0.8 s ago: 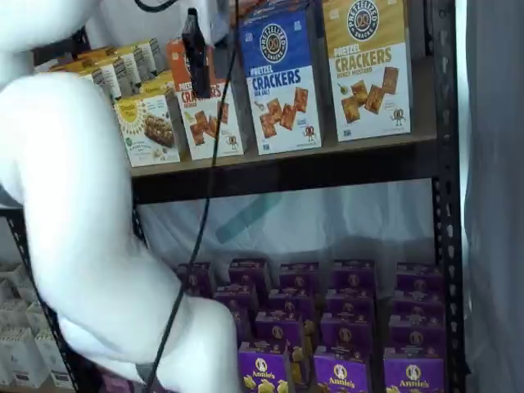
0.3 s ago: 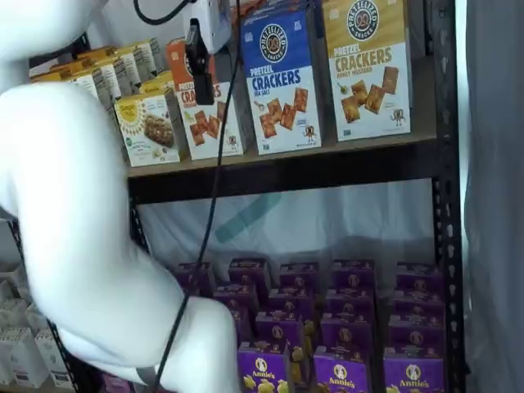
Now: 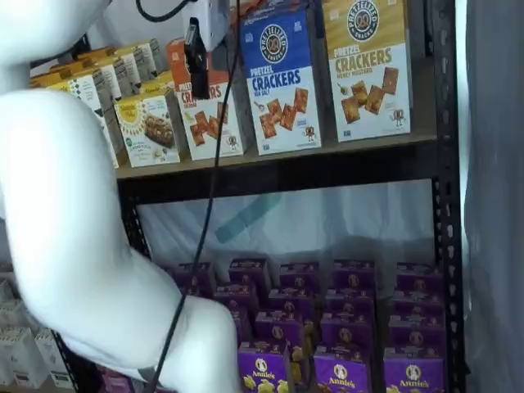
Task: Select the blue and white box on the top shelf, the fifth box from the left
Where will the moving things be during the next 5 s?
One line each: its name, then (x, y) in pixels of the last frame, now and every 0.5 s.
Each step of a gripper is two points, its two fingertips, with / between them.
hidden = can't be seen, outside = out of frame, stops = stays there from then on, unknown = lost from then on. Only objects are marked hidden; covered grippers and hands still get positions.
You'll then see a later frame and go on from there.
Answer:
robot gripper: (201, 98)/(220, 75) (199, 85)/(218, 63) (199, 69)/(218, 48) (204, 55)/(223, 36) (214, 45)/(232, 27) (219, 40)/(237, 23) (228, 39)/(246, 22) (237, 37)/(254, 21) (245, 37)/(261, 21) (250, 42)/(266, 26) (254, 46)/(270, 30)

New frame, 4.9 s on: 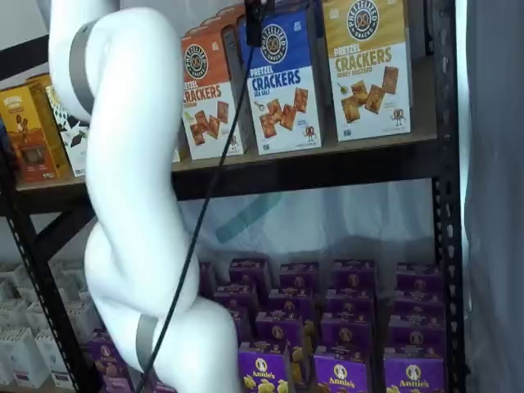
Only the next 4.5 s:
blue and white pretzel cracker box: (282, 81) (281, 81) (281, 81) (281, 81) (280, 81) (278, 82) (272, 83) (263, 96) (258, 115) (257, 133)
robot gripper: (254, 46)/(269, 29) (255, 48)/(270, 32) (256, 50)/(271, 34) (257, 52)/(272, 37) (258, 52)/(270, 40) (256, 50)/(266, 39) (247, 49)/(259, 39) (237, 61)/(249, 50) (231, 82)/(244, 70) (229, 100)/(242, 87)

